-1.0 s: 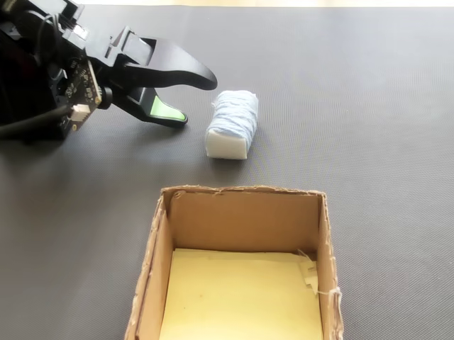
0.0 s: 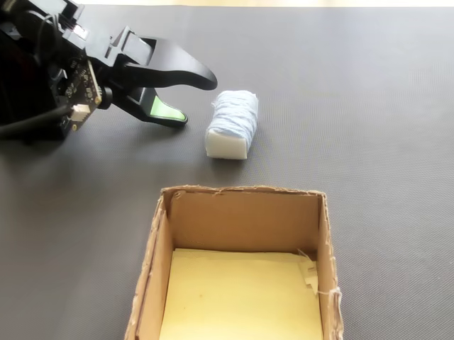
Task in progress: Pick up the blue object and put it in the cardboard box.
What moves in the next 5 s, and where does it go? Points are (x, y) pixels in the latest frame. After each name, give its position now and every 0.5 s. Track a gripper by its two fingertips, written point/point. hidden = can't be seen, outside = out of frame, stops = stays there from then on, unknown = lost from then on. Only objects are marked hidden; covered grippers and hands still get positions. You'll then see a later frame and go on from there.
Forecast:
black gripper with green pad: (215, 84)/(186, 120) (215, 84)/(186, 120) (215, 84)/(186, 120) (215, 84)/(186, 120) (215, 88)/(186, 123) (214, 95)/(185, 128) (217, 98)/(184, 128) (226, 97)/(186, 121) (235, 96)/(187, 115) (251, 119)/(205, 127) (252, 120)/(209, 129)

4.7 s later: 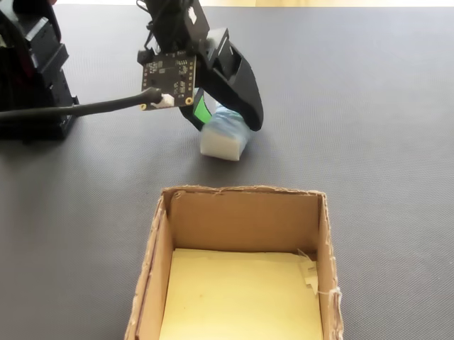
blue yarn-wrapped foam block: (229, 127) (223, 119) (217, 110) (220, 105) (229, 104) (225, 165) (225, 214) (263, 322) stops
black gripper with green pad: (258, 127)/(212, 132) (249, 115)/(207, 127) (240, 102)/(203, 122) (241, 96)/(205, 122) (248, 94)/(211, 125) (244, 160)/(209, 185) (233, 183)/(216, 203) (240, 156)/(224, 186) (270, 58)/(249, 106) (248, 38)/(224, 85) (217, 89)/(186, 123)

